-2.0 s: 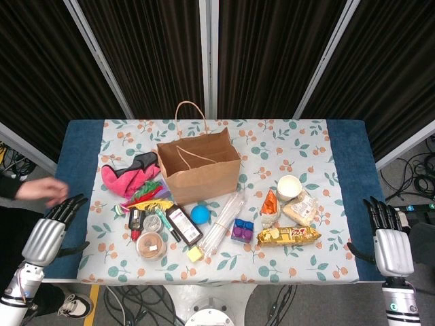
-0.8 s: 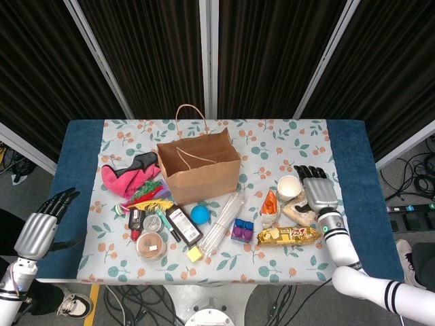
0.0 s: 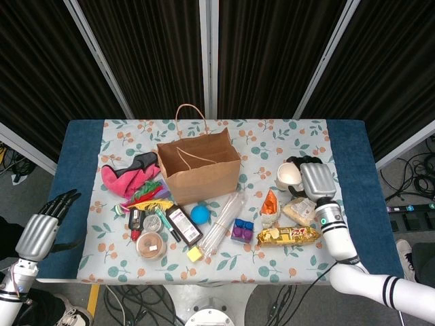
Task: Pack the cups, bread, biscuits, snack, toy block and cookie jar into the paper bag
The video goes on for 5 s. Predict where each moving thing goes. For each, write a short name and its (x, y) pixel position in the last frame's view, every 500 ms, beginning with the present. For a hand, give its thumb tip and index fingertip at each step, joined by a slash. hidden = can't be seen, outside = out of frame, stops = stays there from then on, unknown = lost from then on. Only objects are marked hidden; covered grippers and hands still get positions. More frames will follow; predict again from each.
white paper cups: (289, 177) (258, 126) (213, 145) hidden hidden hidden hidden hidden hidden hidden hidden
bread in clear wrapper: (300, 209) (300, 209) (300, 209) (300, 209) (300, 209) (300, 209) (300, 209) (292, 186) (256, 147) (209, 147) (181, 170)
left robot hand: (84, 238)/(81, 194) (78, 237)/(75, 192) (80, 235)/(77, 190) (85, 237)/(82, 193) (87, 238)/(85, 195) (84, 235)/(81, 192) (84, 235)/(81, 192) (85, 236)/(81, 192) (83, 235)/(80, 191) (78, 234)/(74, 188) (75, 234)/(72, 189)
right robot hand: (289, 187)/(286, 160) (258, 141)/(262, 107) (222, 160)/(219, 121) (261, 171)/(266, 117) (312, 216)/(303, 173) (312, 223)/(299, 187) (307, 218)/(296, 191) (299, 193)/(294, 173) (265, 156)/(262, 135) (225, 150)/(219, 122) (213, 157)/(203, 111)
human hand: outside outside outside (3, 199)/(12, 196) (12, 212)/(22, 208) (23, 233)/(33, 221) (27, 219)/(37, 208) (31, 217)/(41, 207) (31, 217)/(41, 208) (36, 204)/(45, 195) (53, 174)/(59, 164)

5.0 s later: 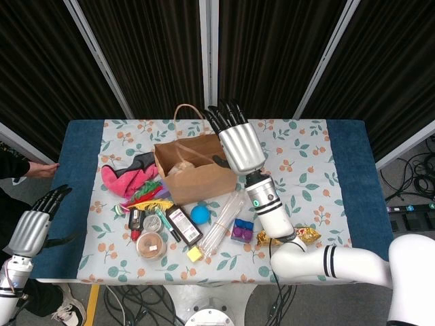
gold biscuit packet: (288, 236) (288, 236) (288, 236) (288, 236) (285, 220) (263, 158) (217, 136) (206, 137) (209, 137) (213, 143) (214, 145)
left robot hand: (75, 234)/(72, 189) (80, 235)/(76, 190) (80, 235)/(77, 191) (80, 235)/(77, 192) (80, 235)/(77, 191) (77, 234)/(73, 189) (76, 228)/(69, 182) (74, 226)/(66, 181) (75, 227)/(68, 181) (78, 227)/(72, 182) (79, 228)/(74, 183)
right robot hand: (213, 157)/(203, 111) (278, 200)/(271, 157) (300, 252)/(294, 216) (287, 250)/(280, 220) (284, 231)/(280, 207) (261, 172)/(254, 144) (212, 150)/(192, 131) (198, 152)/(176, 134) (201, 156)/(178, 128) (254, 192)/(231, 154) (283, 221)/(266, 187)
human hand: (53, 174)/(59, 164) (44, 147)/(54, 150) (50, 170)/(56, 162) (33, 170)/(42, 169) (32, 170)/(43, 170) (31, 171)/(44, 167) (30, 171)/(44, 167) (31, 170)/(44, 164) (29, 171)/(43, 164) stops

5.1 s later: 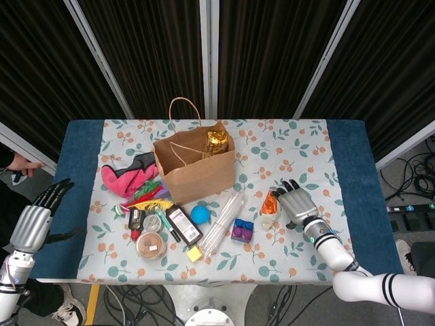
orange and white snack bag: (270, 210) (269, 211) (272, 212) (262, 187) (218, 130) (198, 145) (190, 166) stops
left robot hand: (79, 228)/(74, 183) (77, 227)/(71, 182) (78, 227)/(72, 182) (79, 228)/(74, 183) (73, 227)/(67, 182) (71, 225)/(63, 180) (72, 225)/(63, 180) (75, 227)/(67, 182) (72, 229)/(65, 184) (72, 233)/(67, 187) (69, 231)/(63, 185)
right robot hand: (287, 226)/(272, 194) (275, 219)/(257, 189) (278, 222)/(265, 198) (272, 192)/(259, 169) (228, 140)/(214, 105) (210, 147)/(194, 111) (217, 167)/(197, 124) (254, 221)/(241, 183) (247, 244)/(244, 209) (242, 244)/(242, 210) (239, 239)/(240, 206)

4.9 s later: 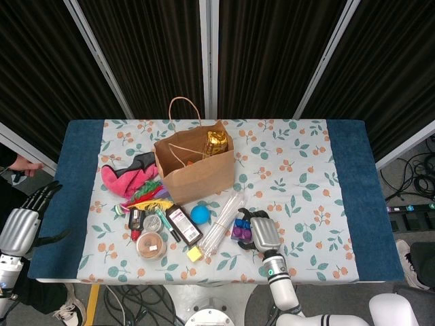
blue and purple toy block: (243, 230) (248, 212) (247, 127) (217, 127) (194, 151) hidden hidden hidden hidden hidden hidden
left robot hand: (69, 231)/(63, 185) (69, 230)/(63, 184) (73, 231)/(68, 185) (73, 228)/(67, 183) (74, 227)/(66, 183) (77, 235)/(76, 190) (91, 252)/(101, 212) (113, 264)/(134, 233) (130, 262)/(158, 236) (137, 263)/(164, 238) (139, 261)/(162, 238)
right robot hand: (239, 242)/(239, 210) (243, 224)/(245, 192) (239, 143)/(245, 105) (212, 141)/(215, 104) (202, 145)/(203, 98) (248, 160)/(252, 108) (313, 200)/(322, 150) (341, 224)/(354, 173) (349, 228)/(362, 178) (351, 224)/(365, 176) (351, 224)/(364, 178)

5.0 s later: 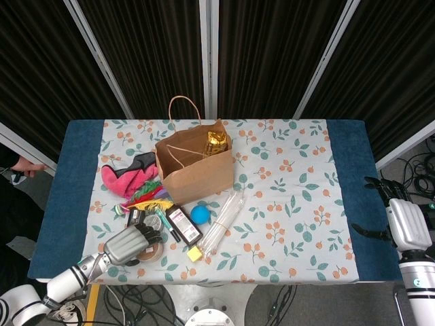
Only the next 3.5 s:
clear cookie jar: (148, 248) (145, 242) (101, 187) (118, 148) (162, 128) (199, 136) (196, 151) (192, 159)
left robot hand: (139, 261)/(162, 238) (137, 256)/(158, 231) (95, 206)/(111, 176) (115, 169)/(126, 135) (160, 150)/(167, 113) (198, 155)/(204, 120) (196, 154)/(205, 116) (173, 145)/(178, 107)
right robot hand: (351, 224)/(364, 178) (351, 223)/(364, 177) (364, 226)/(374, 188) (361, 238)/(369, 207) (361, 243)/(368, 216) (365, 243)/(372, 216) (365, 240)/(371, 214) (366, 235)/(372, 209)

